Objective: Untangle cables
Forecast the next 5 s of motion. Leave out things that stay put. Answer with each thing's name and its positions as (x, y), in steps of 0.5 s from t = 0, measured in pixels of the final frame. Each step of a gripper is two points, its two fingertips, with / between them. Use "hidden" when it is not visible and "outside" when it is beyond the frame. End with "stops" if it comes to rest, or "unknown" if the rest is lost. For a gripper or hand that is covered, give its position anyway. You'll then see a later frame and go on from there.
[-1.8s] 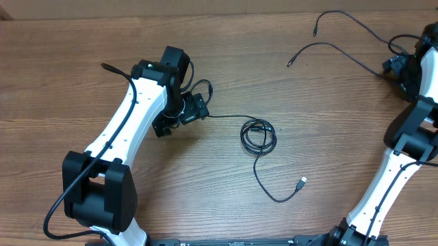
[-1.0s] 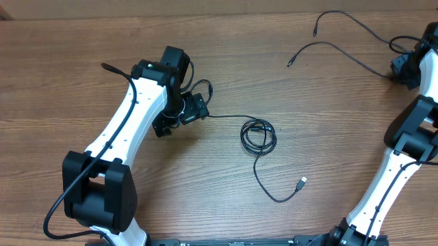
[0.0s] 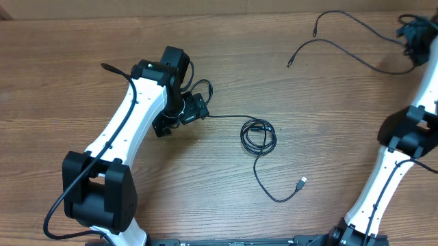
robot's left gripper: (172, 132)/(202, 118) (172, 132)/(202, 118) (172, 132)/(202, 118) (172, 132)/(202, 118) (172, 132)/(202, 118) (172, 132)/(202, 118) (172, 132)/(202, 118) (172, 132)/(202, 118) (172, 132)/(202, 118) (172, 133)/(202, 119) (135, 145)/(161, 122)
robot's right gripper: (402, 36)/(413, 55) (392, 74)/(393, 76) (393, 73)/(393, 73) (391, 59)/(391, 59) (412, 58)/(412, 58) (396, 74)/(396, 74) (393, 62)/(394, 62) (423, 18)/(426, 22) (347, 7)/(373, 20) (253, 62)/(283, 63) (237, 112)/(265, 103)

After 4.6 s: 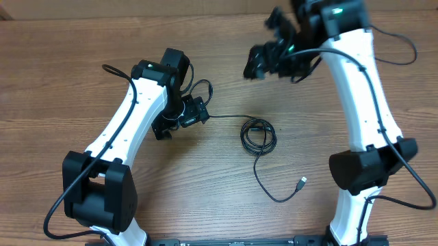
black USB cable with silver plug: (252, 148) (250, 145) (248, 143) (246, 140) (222, 116) (223, 87) (222, 88) (218, 98) (207, 100) (224, 89) (223, 85)
robot's left gripper: (172, 136)/(203, 122) (129, 146)/(154, 122) (129, 138)/(153, 113) (129, 133)/(152, 108) (129, 133)/(152, 108) (129, 133)/(152, 108) (130, 122)/(151, 97) (164, 117)/(183, 92) (192, 98)/(212, 85) (193, 78)/(209, 68) (194, 65)/(205, 56)
robot's right gripper: (247, 76)/(278, 75) (237, 114)/(264, 104) (230, 128)/(250, 109) (231, 120)/(231, 119) (218, 90)/(218, 90) (226, 47)/(226, 47) (220, 63)/(220, 63) (216, 65)/(216, 65) (209, 63)/(209, 63) (231, 48)/(231, 48) (230, 43)/(230, 43)

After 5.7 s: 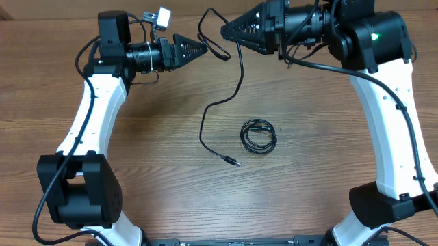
black USB cable with silver plug: (220, 84) (217, 87) (225, 87) (239, 96) (238, 115) (240, 116) (234, 113) (227, 109) (222, 96) (226, 74) (279, 59)
robot's left gripper: (197, 53)/(207, 48) (202, 43)/(209, 38) (193, 47)/(197, 41) (192, 73)/(196, 57) (191, 73)/(195, 57) (194, 86)/(200, 71) (193, 86)/(196, 79) (182, 94)/(182, 93) (145, 114)/(150, 110) (137, 123)/(164, 103) (138, 123)/(165, 104)
robot's right gripper: (225, 34)/(225, 34) (213, 42)/(213, 42) (222, 41)/(222, 41) (228, 70)/(228, 70) (240, 90)/(240, 90) (223, 94)/(223, 94) (223, 92)/(223, 92) (234, 82)/(234, 82) (267, 60)/(267, 60) (263, 32)/(263, 32) outside

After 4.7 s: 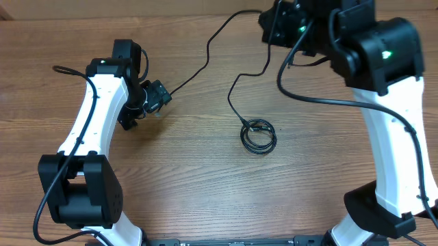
black USB cable with silver plug: (227, 66) (312, 55) (370, 65) (337, 58) (338, 66) (318, 70) (323, 79) (343, 77) (354, 81) (361, 94) (364, 100)
robot's right gripper: (265, 19)/(265, 19) outside (390, 3)/(390, 3) (382, 6)/(382, 6) (363, 21)/(363, 21) (342, 29)/(342, 29) (350, 39)/(350, 39) (401, 47)/(401, 47) (416, 66)/(416, 67) (402, 67)/(428, 92) (373, 80)/(399, 104)

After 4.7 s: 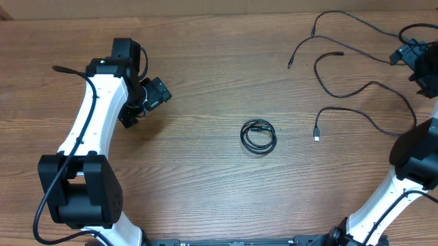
black USB cable with silver plug: (364, 100) (364, 100) (364, 100) (364, 100) (363, 99) (361, 97) (357, 93) (355, 92) (355, 92) (352, 88) (351, 85)
robot's right gripper: (392, 66)/(418, 92) (352, 91)/(377, 114) (310, 108)/(326, 119) (314, 110)/(323, 116) (316, 111)/(320, 113) (311, 93)/(312, 94) (334, 82)/(359, 102) (370, 110)/(394, 134) (382, 125)/(398, 145) (389, 124)/(391, 127) (404, 109)/(405, 110)

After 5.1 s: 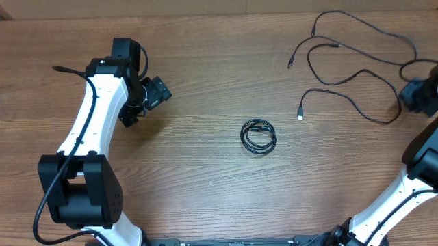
black USB cable with silver plug: (350, 84) (350, 84) (350, 83) (350, 81) (352, 78) (352, 81) (352, 81) (352, 81) (351, 81) (354, 86) (359, 91)
robot's right gripper: (412, 101)/(413, 101) (406, 96)/(413, 103) (386, 116)/(394, 124) (395, 113)/(395, 113) (410, 84)/(424, 93) (376, 55)/(391, 70) (327, 53)/(347, 63) (332, 67)/(351, 78) (338, 75)/(342, 77) (343, 85)/(343, 85) (363, 89)/(363, 90)

